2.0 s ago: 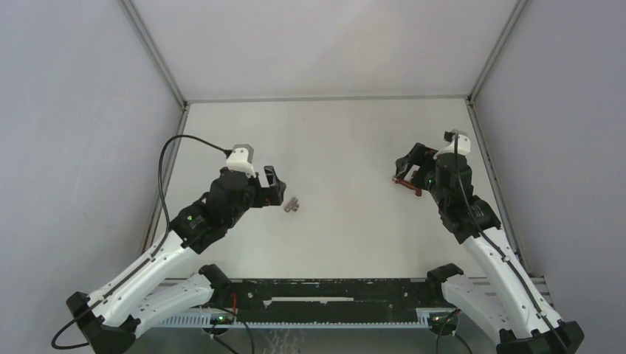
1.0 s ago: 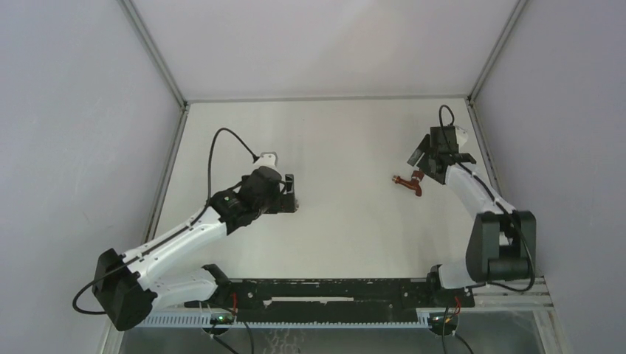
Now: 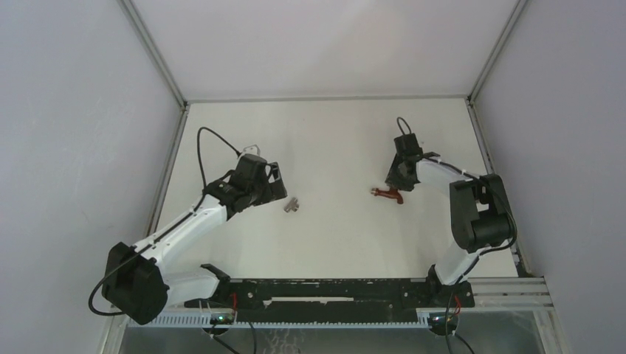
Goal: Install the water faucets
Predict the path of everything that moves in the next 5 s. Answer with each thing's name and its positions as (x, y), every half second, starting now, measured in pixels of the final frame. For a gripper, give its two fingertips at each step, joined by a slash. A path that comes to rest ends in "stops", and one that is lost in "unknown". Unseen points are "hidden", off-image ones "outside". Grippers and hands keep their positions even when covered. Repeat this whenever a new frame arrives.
red-brown faucet: (389, 193) (372, 194) (357, 193) (353, 189) (354, 189) (356, 188) (355, 173) stops
robot's left gripper: (259, 198)/(284, 191) (287, 194)/(310, 191) (303, 189)/(323, 190) (321, 192)/(337, 195) (340, 190)/(348, 191) (344, 190)/(346, 190) (339, 175)/(339, 176) stops
robot's right gripper: (390, 184)/(400, 187) (367, 190)/(377, 193) (355, 183)/(365, 186) (351, 178)/(361, 182) (352, 179)/(361, 182) (351, 178)/(366, 183) (357, 180)/(364, 178) (344, 178)/(345, 176) stops

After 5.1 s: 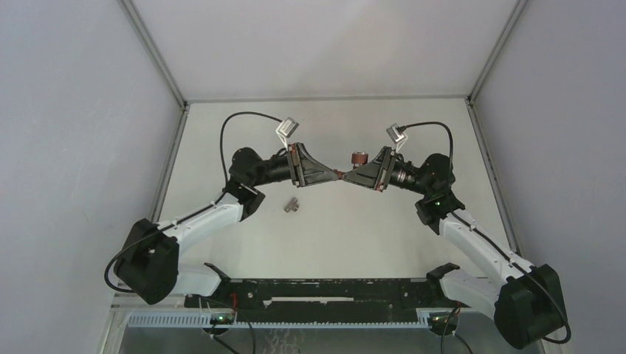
red-brown faucet: (356, 170) (356, 170) (365, 170) (385, 174) (382, 177) (378, 178) (375, 179) stops
robot's left gripper: (339, 175)/(339, 176) (339, 176)/(338, 176) (314, 168)/(319, 168) (268, 193)/(291, 188) (277, 198)/(297, 198) (284, 198)/(301, 199) (284, 206)/(300, 209) (279, 198)/(299, 198) (275, 212)/(296, 200) (277, 219)/(296, 205) (278, 213)/(297, 199)
robot's right gripper: (342, 176)/(342, 176) (342, 177)/(342, 176) (353, 174)/(355, 174) (372, 175)/(377, 175) (369, 180)/(374, 180) (367, 181)/(372, 181) (364, 183)/(369, 183) (363, 183)/(368, 183) stops

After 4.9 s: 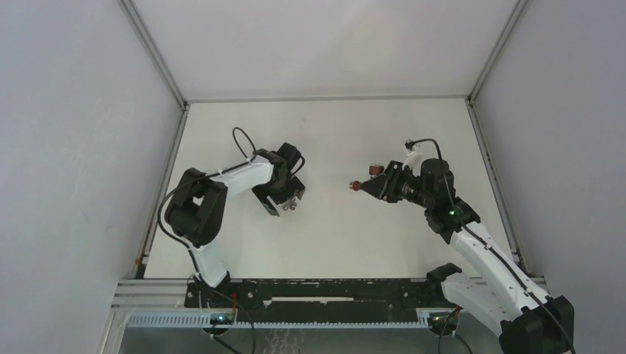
red-brown faucet: (372, 181) (371, 182) (371, 183) (371, 184) (385, 180) (397, 181) stops
robot's left gripper: (279, 214)/(298, 199) (279, 213)/(295, 201) (279, 205)/(291, 197) (272, 168)/(287, 163) (283, 167)/(298, 164) (276, 180)/(287, 173) (278, 187)/(290, 179) (279, 185)/(290, 177) (278, 185)/(289, 178) (280, 188)/(292, 180) (278, 188)/(299, 177)
robot's right gripper: (360, 186)/(365, 186) (360, 187)/(364, 187) (360, 187)/(364, 187) (359, 188)/(364, 188) (377, 181)/(382, 182) (389, 181)/(394, 182) stops

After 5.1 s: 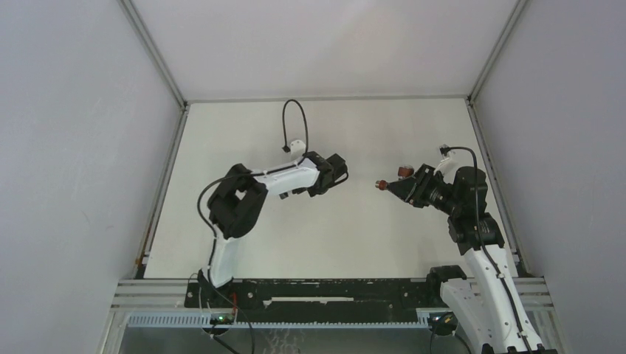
metal tee pipe fitting: hidden (285, 186) (285, 186) (285, 186) (288, 187) (291, 188) (291, 188) (294, 190) (312, 201) stops
robot's left gripper: (277, 187)/(298, 176) (266, 188)/(289, 182) (262, 192)/(285, 187) (263, 188)/(286, 184) (268, 189)/(290, 185) (294, 199)/(316, 194) (266, 184)/(284, 178) (276, 193)/(294, 188) (298, 201)/(318, 198) (299, 196)/(319, 202) (304, 200)/(319, 207)

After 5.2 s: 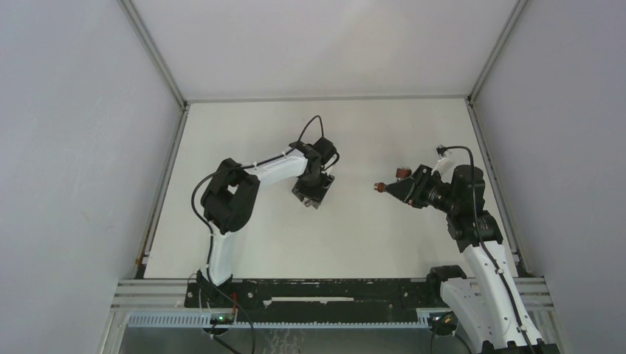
metal tee pipe fitting: (311, 201) (294, 183) hidden hidden hidden hidden hidden (262, 183) (262, 183) (262, 183) (256, 182)
robot's left gripper: (304, 201)/(317, 207) (293, 192)/(301, 195) (269, 161)/(276, 164) (263, 169)/(269, 174) (266, 180)/(272, 185) (262, 182)/(271, 189) (264, 183)/(276, 189) (255, 180)/(269, 173) (253, 189)/(267, 176) (254, 191)/(266, 177) (253, 190)/(262, 179)

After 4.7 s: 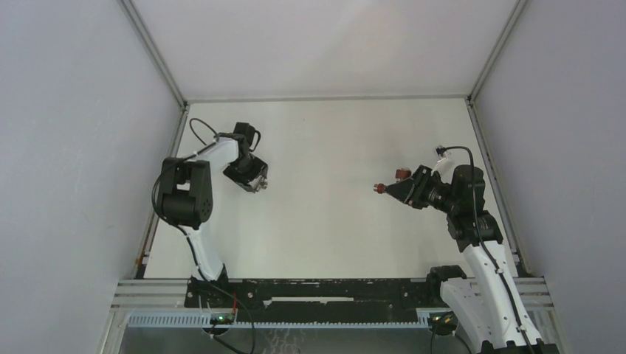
robot's left gripper: (254, 191)/(264, 179) (247, 179)/(258, 170) (261, 168)/(272, 162) (263, 190)/(274, 183) (267, 195)/(277, 187) (269, 195)/(279, 186) (267, 192)/(278, 183) (265, 192)/(279, 183) (257, 199)/(277, 193) (256, 194)/(274, 189) (262, 197)/(276, 193)

